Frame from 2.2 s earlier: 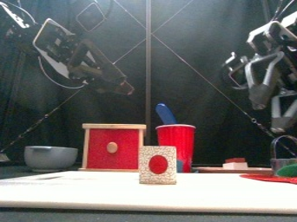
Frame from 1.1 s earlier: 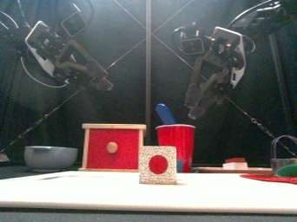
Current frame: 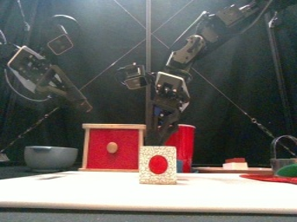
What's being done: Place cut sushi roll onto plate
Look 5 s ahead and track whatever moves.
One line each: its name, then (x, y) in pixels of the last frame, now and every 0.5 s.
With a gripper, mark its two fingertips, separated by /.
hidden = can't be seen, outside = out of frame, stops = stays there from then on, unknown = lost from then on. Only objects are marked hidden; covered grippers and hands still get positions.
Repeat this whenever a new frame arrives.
sushi piece with red centre: hidden hidden hidden hidden hidden hidden (210, 142) (211, 156) (210, 163) stops
left gripper: (90, 110)/(75, 110) (89, 112)/(74, 111) (88, 113)/(74, 112) (88, 113)/(74, 112) (87, 114)/(74, 113) (86, 115)/(73, 114) (85, 117)/(72, 115) (83, 118)/(71, 117) stops
right gripper: (153, 154)/(154, 151) (153, 154)/(154, 152) (154, 153)/(155, 151) (155, 151)/(156, 150) (170, 146)/(171, 144) (190, 139)/(191, 138) (205, 136)/(207, 136) (207, 151)/(209, 151) (215, 153)/(212, 152) (215, 144)/(213, 141) (185, 148)/(194, 145)

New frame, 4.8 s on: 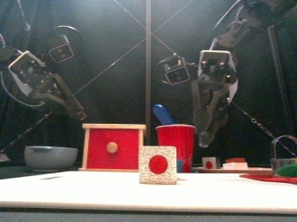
sushi piece with green centre: hidden hidden hidden hidden hidden (204, 139) (209, 146) (215, 155) (221, 164) stops
right gripper: (203, 147)/(208, 142) (158, 151)/(174, 149) (157, 157)/(173, 153) (155, 156)/(170, 153) (155, 167)/(164, 164) (196, 145)/(197, 143) (209, 141)/(207, 140) (214, 142)/(212, 141) (218, 143)/(216, 142) (173, 140)/(178, 145) (153, 149)/(165, 148)

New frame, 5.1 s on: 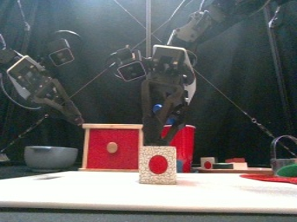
sushi piece with green centre: hidden hidden (184, 165) (184, 165) (184, 165) (184, 165) (200, 162) (234, 156) (260, 154) (255, 164) (255, 165)
left gripper: (82, 124)/(71, 121) (81, 125)/(71, 122) (80, 127)/(73, 125) (79, 127)/(73, 125) (79, 128)/(73, 126) (79, 129)/(73, 127) (79, 131)/(73, 129) (78, 133)/(73, 132) (77, 134)/(72, 135) (78, 134)/(73, 135) (80, 133)/(74, 133)
right gripper: (150, 151)/(164, 148) (154, 159)/(164, 155) (194, 148)/(192, 148) (211, 133)/(209, 132) (188, 143)/(184, 144) (185, 159)/(176, 155) (202, 168)/(191, 160) (233, 160)/(227, 156) (259, 156)/(255, 154) (255, 162)/(243, 160) (214, 153)/(211, 149)

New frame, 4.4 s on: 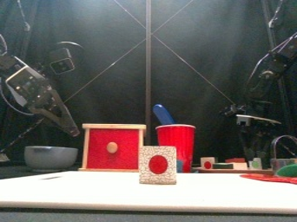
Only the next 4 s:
sushi piece with red centre: (158, 165) (158, 165) (158, 165) (163, 156) (171, 139) (180, 123) (213, 139) (246, 155) (266, 164)
left gripper: (77, 134)/(72, 135) (79, 133)/(74, 133) (81, 132)/(76, 132) (81, 132)/(76, 132) (80, 133)/(75, 133) (78, 133)/(73, 134) (87, 121)/(78, 122) (96, 109)/(83, 109) (101, 102)/(85, 102)
right gripper: (264, 164)/(250, 162) (223, 155)/(218, 151) (182, 146)/(186, 141) (169, 138)/(175, 134) (177, 130)/(179, 129) (185, 122)/(183, 124) (220, 135)/(214, 136) (256, 147)/(244, 147) (277, 155)/(262, 153)

